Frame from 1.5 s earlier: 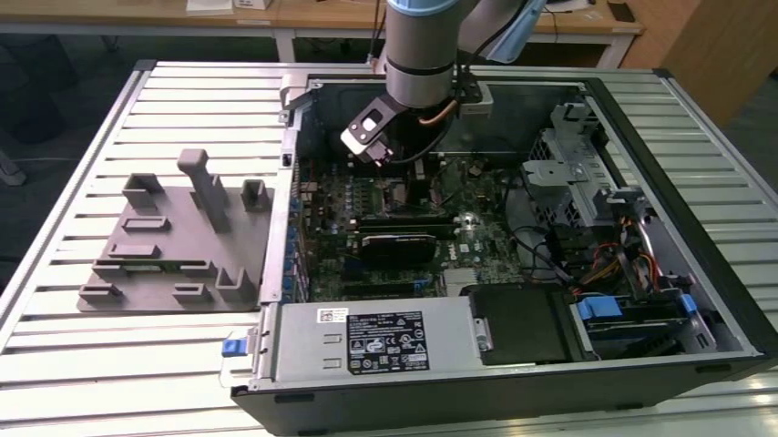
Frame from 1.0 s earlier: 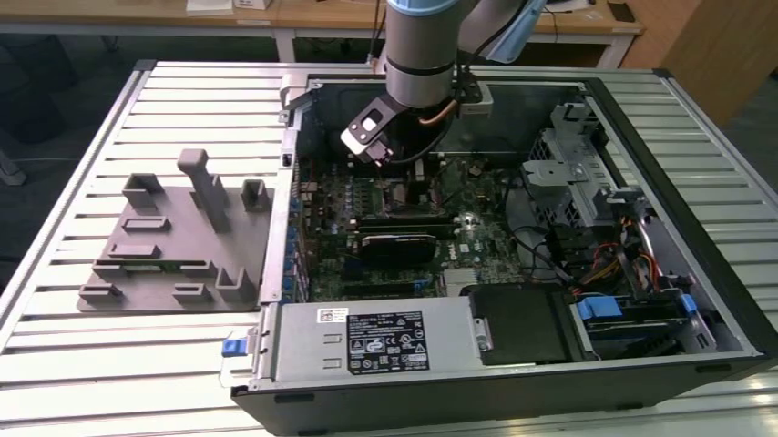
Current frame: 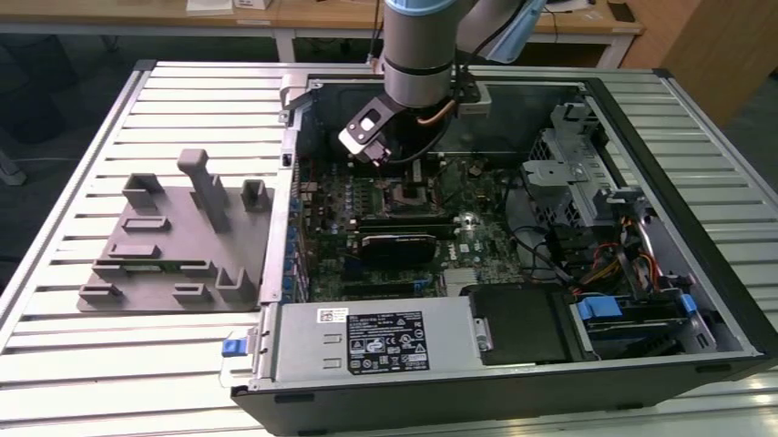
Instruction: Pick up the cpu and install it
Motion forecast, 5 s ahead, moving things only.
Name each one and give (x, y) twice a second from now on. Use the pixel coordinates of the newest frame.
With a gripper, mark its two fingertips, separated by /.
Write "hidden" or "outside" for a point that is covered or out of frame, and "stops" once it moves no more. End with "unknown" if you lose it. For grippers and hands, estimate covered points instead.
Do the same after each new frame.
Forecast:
gripper: (407, 198)/(407, 198) (407, 199)/(407, 199) (407, 196)/(407, 196) (409, 185)/(409, 185) (409, 185)/(409, 184) (409, 181)/(409, 181) (410, 176)/(410, 175) (410, 175)/(410, 175) (410, 175)/(410, 175) (415, 175)/(415, 175) (427, 175)/(427, 175)

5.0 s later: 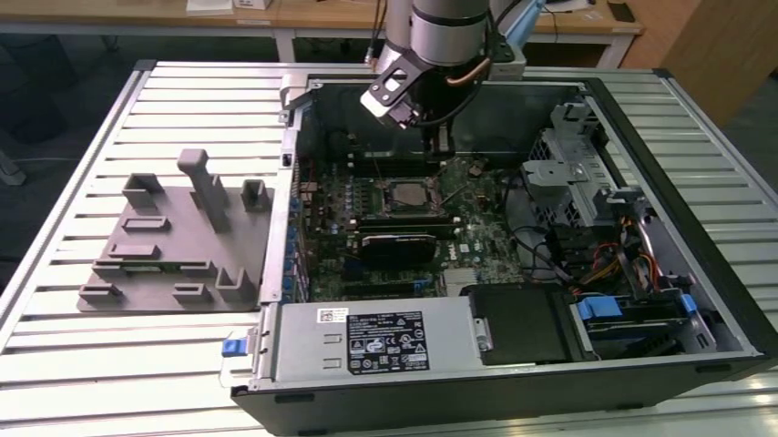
gripper: (427, 175)/(427, 175) (430, 168)/(430, 168) (440, 167)/(440, 167) (443, 167)/(443, 167) (443, 167)/(443, 167) (444, 167)/(444, 167) (452, 167)/(452, 167) (458, 168)/(458, 167) (464, 168)/(464, 167) (473, 168)/(473, 168) (473, 172)/(473, 172)

